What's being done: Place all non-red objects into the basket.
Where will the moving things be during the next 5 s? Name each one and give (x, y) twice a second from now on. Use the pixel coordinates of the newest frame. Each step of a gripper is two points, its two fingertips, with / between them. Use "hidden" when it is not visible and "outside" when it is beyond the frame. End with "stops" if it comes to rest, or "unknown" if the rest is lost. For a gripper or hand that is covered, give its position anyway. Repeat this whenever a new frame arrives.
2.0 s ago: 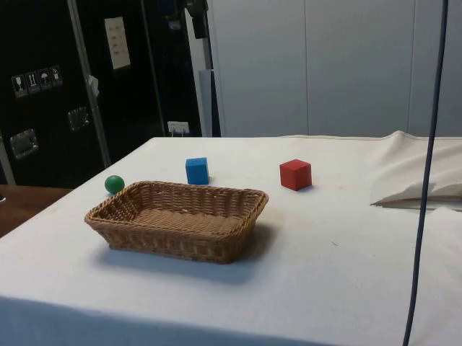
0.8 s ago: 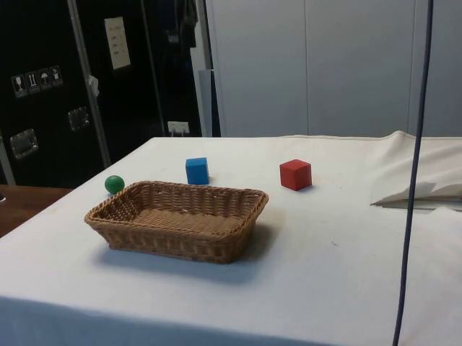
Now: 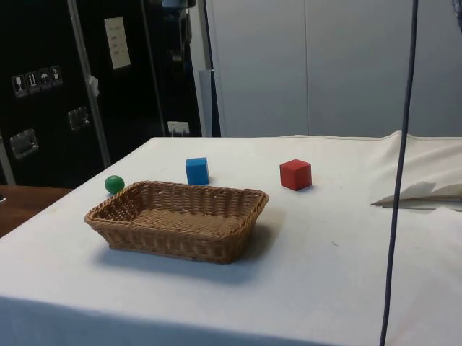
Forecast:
black robot gripper: (178, 76)/(185, 65) (180, 92)/(185, 79) (182, 107)/(185, 92) (184, 124)/(186, 107) (186, 141)/(188, 124) (188, 149)/(189, 133) (191, 157)/(192, 141) (193, 164)/(195, 149) (193, 170)/(195, 155) (193, 175)/(194, 160) (195, 175)/(196, 162)

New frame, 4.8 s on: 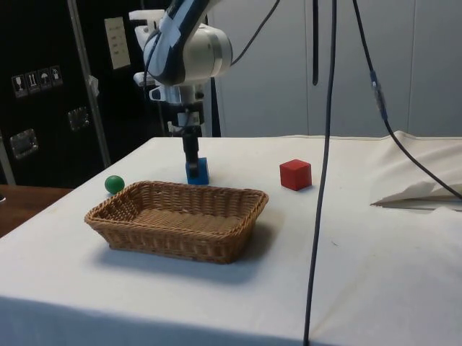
blue cube: (197, 171) (197, 170) (197, 167) (195, 155) (191, 139) (188, 125) (185, 114) (182, 105) (180, 110) (182, 114) (180, 124)
black robot gripper: (194, 176)/(195, 161) (196, 174)/(197, 162) (197, 170)/(197, 161) (195, 158)/(196, 149) (191, 142)/(193, 133) (186, 127)/(189, 118) (183, 116)/(187, 108) (180, 107)/(184, 98) (179, 112)/(183, 103) (179, 116)/(185, 107) (177, 127)/(183, 117)

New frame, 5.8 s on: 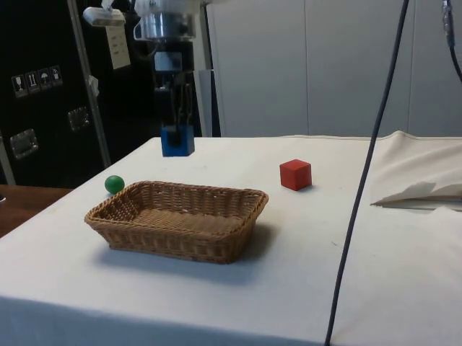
blue cube: (178, 141) (180, 169) (183, 195) (189, 209) stops
black robot gripper: (174, 144)/(181, 133) (176, 174)/(183, 161) (180, 200)/(187, 185) (186, 215)/(194, 198) (181, 212)/(196, 193) (173, 205)/(190, 188) (154, 184)/(175, 169) (140, 172)/(164, 159) (125, 166)/(150, 153) (126, 162)/(151, 150) (121, 161)/(145, 149)

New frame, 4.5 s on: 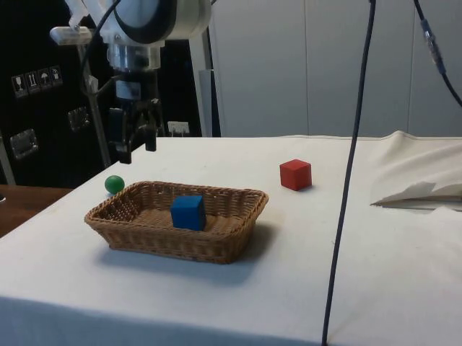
green ball: (115, 185) (115, 185) (115, 185) (115, 185) (115, 185) (115, 185) (115, 184) (116, 183) (115, 176) (111, 159) (109, 144)
black robot gripper: (126, 162)/(151, 150) (121, 161)/(145, 149) (118, 175)/(143, 162) (113, 178)/(138, 165) (107, 182)/(131, 169) (106, 185)/(130, 171) (105, 188)/(128, 174) (108, 187)/(124, 178) (108, 181)/(122, 172) (103, 164)/(118, 155) (100, 149)/(115, 140)

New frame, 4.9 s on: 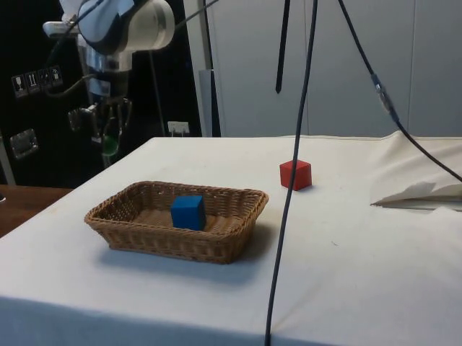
green ball: (108, 146) (112, 140) (115, 134) (126, 138) (135, 158) (143, 181) (145, 202) (136, 212) (136, 211) (139, 209) (141, 207)
black robot gripper: (100, 150)/(115, 141) (103, 145)/(118, 136) (106, 139)/(122, 130) (116, 143)/(132, 133) (125, 164)/(141, 153) (133, 189)/(149, 176) (136, 209)/(152, 194) (130, 213)/(157, 194) (135, 195)/(164, 178) (143, 173)/(171, 158) (151, 151)/(178, 139)

